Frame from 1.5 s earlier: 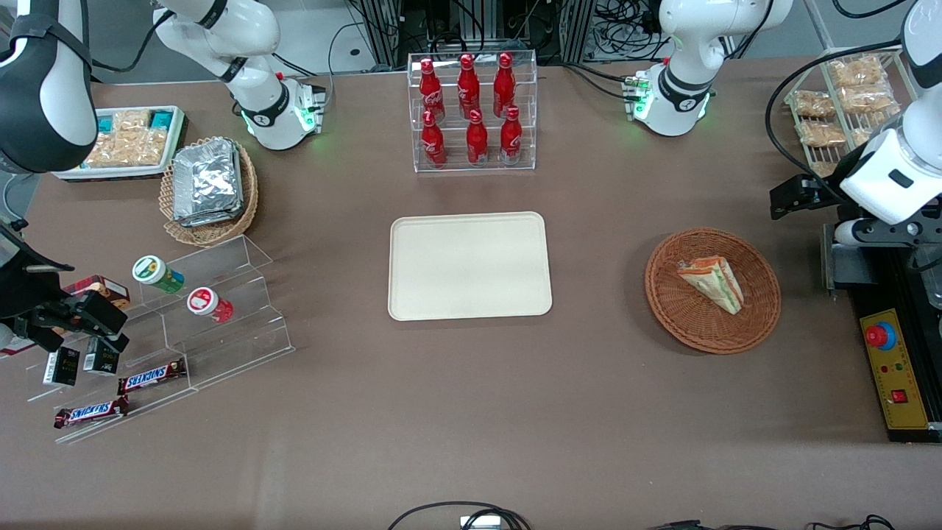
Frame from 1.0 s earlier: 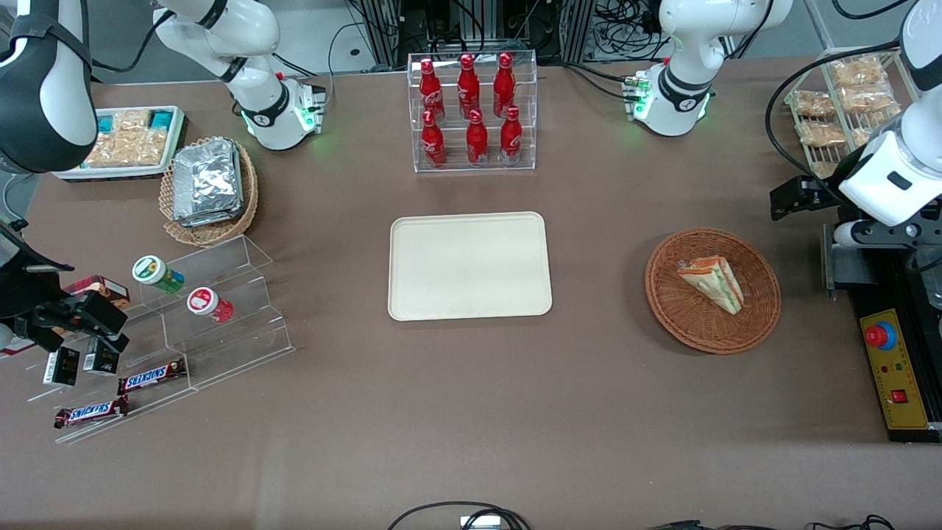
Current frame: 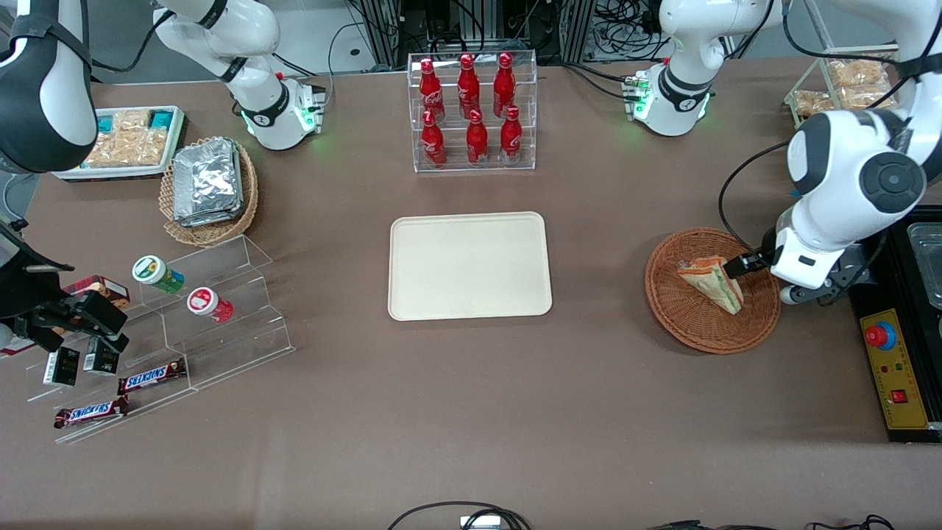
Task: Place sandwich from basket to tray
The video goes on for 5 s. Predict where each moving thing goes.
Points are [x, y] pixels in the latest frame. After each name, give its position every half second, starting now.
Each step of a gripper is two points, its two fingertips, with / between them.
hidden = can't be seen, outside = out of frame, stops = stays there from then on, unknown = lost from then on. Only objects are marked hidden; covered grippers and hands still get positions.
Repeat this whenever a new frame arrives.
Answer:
wrapped triangular sandwich: [712, 283] [712, 283] [712, 283] [712, 283] [717, 284] [705, 283] [686, 281] [648, 278] [569, 268] [532, 260] [512, 253]
gripper: [733, 274]/[776, 259] [722, 282]/[755, 260] [706, 284]/[733, 260] [701, 285]/[726, 262] [707, 281]/[717, 271] [728, 270]/[735, 264] [696, 265]/[704, 261] [636, 257]/[645, 255] [564, 247]/[574, 246] [524, 239]/[532, 239] [509, 236]/[517, 237]

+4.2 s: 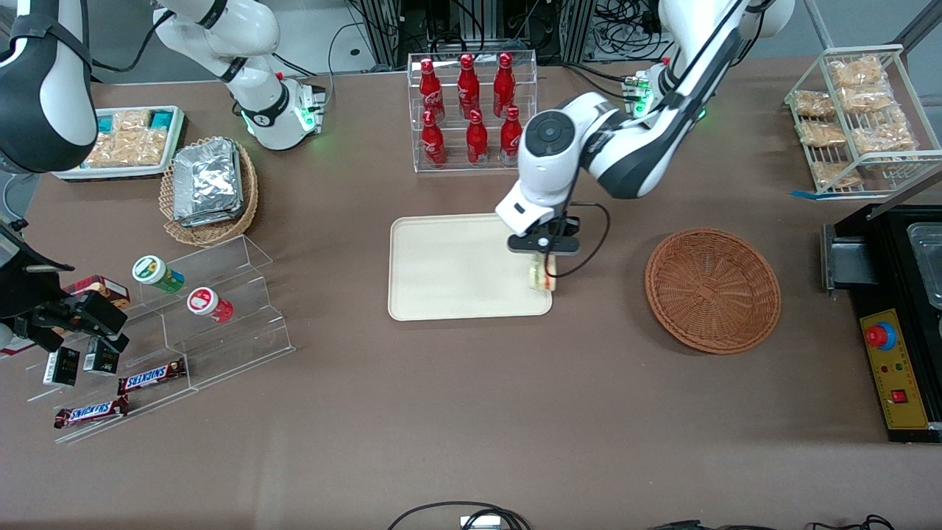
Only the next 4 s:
wrapped triangular sandwich: [543, 264] [522, 256] [513, 252] stops
gripper: [537, 243]/[546, 243] [513, 239]/[521, 239] [510, 237]/[518, 238] [508, 238]/[522, 239] [496, 242]/[534, 242] [532, 279]/[575, 267] [610, 298]/[655, 280] [690, 284]/[741, 266] [762, 240]/[820, 233]

